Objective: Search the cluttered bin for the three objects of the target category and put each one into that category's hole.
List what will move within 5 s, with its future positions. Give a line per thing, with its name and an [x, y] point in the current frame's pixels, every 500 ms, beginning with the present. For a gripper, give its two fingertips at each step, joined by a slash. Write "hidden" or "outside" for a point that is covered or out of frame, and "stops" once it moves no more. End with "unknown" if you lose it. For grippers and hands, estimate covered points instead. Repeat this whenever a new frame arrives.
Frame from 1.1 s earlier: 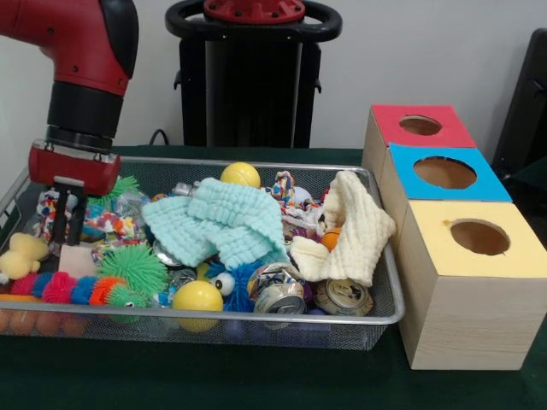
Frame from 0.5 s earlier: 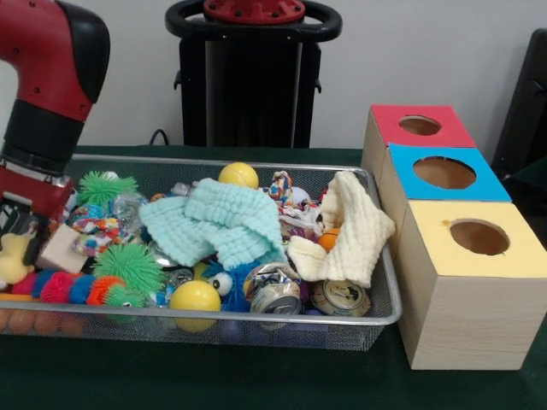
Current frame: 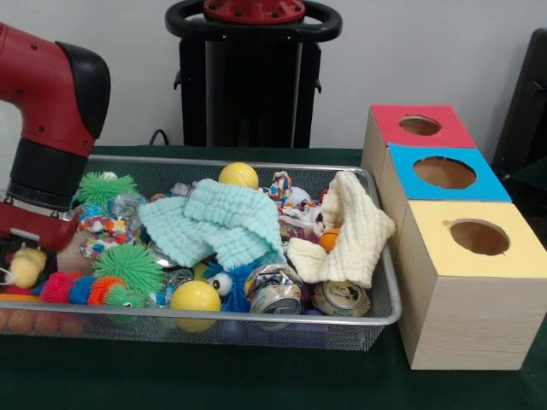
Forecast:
yellow plush toy: [26, 266] [21, 268] [15, 267] [16, 255] [18, 223] [15, 207] [23, 202] [75, 205] [93, 187] [108, 159] [134, 159]
gripper: [28, 293]/outside [20, 298]/outside outside outside [1, 252]/outside outside outside [45, 228]/[41, 225] [69, 211]/[65, 209] [89, 181]/[86, 179] [122, 185]/[119, 184]

